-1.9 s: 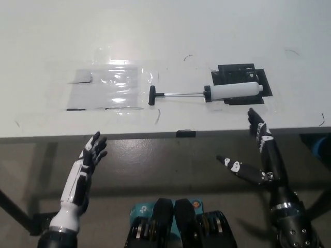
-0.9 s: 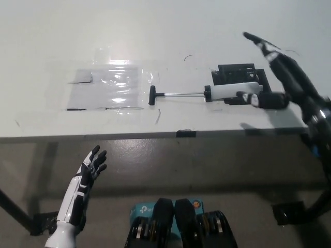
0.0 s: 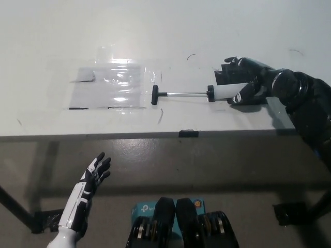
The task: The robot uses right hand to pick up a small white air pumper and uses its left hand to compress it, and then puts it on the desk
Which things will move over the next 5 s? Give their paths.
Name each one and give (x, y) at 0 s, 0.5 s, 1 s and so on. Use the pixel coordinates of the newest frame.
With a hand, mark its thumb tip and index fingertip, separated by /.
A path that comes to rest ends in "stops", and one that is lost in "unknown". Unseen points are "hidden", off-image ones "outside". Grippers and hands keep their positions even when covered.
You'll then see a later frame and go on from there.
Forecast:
small white air pump with black handle: (213, 92) (213, 92) (213, 93) (216, 89) (230, 74) (238, 67) (228, 60) (205, 72) (187, 92) (183, 113) (173, 128)
left robot hand: (89, 172)/(102, 153) (101, 179)/(105, 154) (96, 178)/(99, 154) (89, 175)/(95, 152) (76, 166)/(91, 145) (74, 164)/(91, 144) (75, 164)/(91, 144) (67, 155)/(82, 134) (41, 121)/(56, 95) (40, 99)/(55, 68) (66, 93)/(80, 55)
right robot hand: (229, 101)/(225, 60) (231, 107)/(234, 68) (226, 106)/(224, 68) (226, 102)/(227, 69) (238, 92)/(244, 67) (248, 92)/(252, 66) (238, 86)/(237, 56) (218, 98)/(209, 63) (206, 116)/(189, 80) (205, 135)/(185, 100) (196, 148)/(174, 116)

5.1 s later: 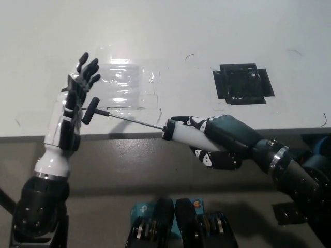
small white air pump with black handle: (171, 130) (170, 132) (165, 129) (155, 129) (147, 135) (154, 132) (183, 107) (205, 75) (210, 73) (214, 92) (218, 95)
left robot hand: (72, 92)/(86, 53) (82, 94)/(96, 54) (84, 95)/(98, 54) (90, 100)/(105, 56) (93, 103)/(110, 56) (91, 109)/(108, 62) (60, 124)/(77, 80) (29, 151)/(46, 112) (39, 190)/(54, 156) (37, 191)/(51, 156) (34, 191)/(48, 154)
right robot hand: (194, 150)/(172, 118) (194, 150)/(171, 121) (186, 146)/(164, 117) (170, 144)/(146, 117) (156, 148)/(138, 123) (163, 143)/(148, 118) (195, 121)/(169, 87) (215, 90)/(196, 57) (218, 87)/(205, 62) (221, 104)/(207, 74) (219, 94)/(203, 50)

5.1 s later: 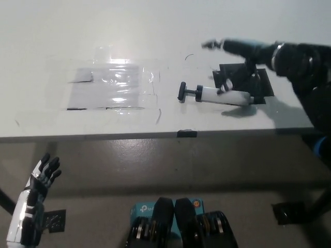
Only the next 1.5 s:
left robot hand: (34, 191)/(48, 154) (34, 190)/(49, 153) (46, 186)/(61, 151) (68, 184)/(84, 153)
right robot hand: (218, 92)/(202, 45) (215, 64)/(226, 13) (214, 155)/(221, 80) (209, 207)/(233, 149)

